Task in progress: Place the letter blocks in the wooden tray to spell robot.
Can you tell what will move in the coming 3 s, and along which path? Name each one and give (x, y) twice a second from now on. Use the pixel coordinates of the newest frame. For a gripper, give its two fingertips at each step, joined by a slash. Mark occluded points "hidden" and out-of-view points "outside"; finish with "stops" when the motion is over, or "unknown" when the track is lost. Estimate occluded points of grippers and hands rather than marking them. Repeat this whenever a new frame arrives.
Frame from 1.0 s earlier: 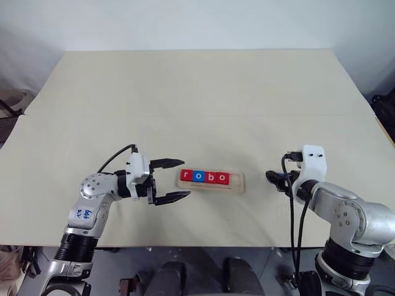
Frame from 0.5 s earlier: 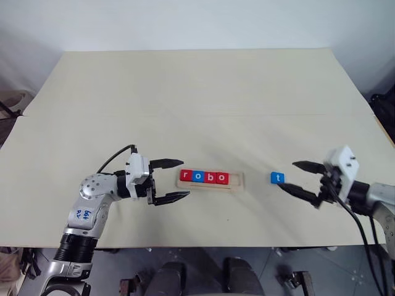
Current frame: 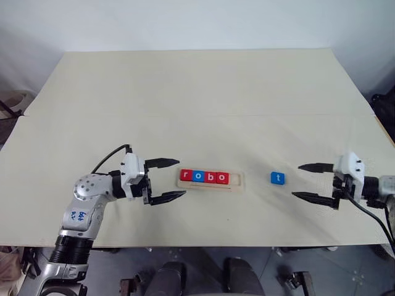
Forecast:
blue letter t block: (278, 178) (277, 177) (272, 177) (259, 178) (245, 179) (238, 180) (235, 179)
left gripper: (180, 162)/(186, 192) (183, 163)/(189, 196) (187, 164)/(192, 199) (184, 165)/(190, 199) (182, 165)/(189, 199) (178, 166)/(185, 198) (170, 165)/(178, 197)
right gripper: (297, 167)/(291, 193) (284, 169)/(280, 187) (271, 170)/(269, 183) (257, 168)/(257, 183) (243, 166)/(244, 183) (250, 168)/(250, 182) (262, 176)/(262, 179)

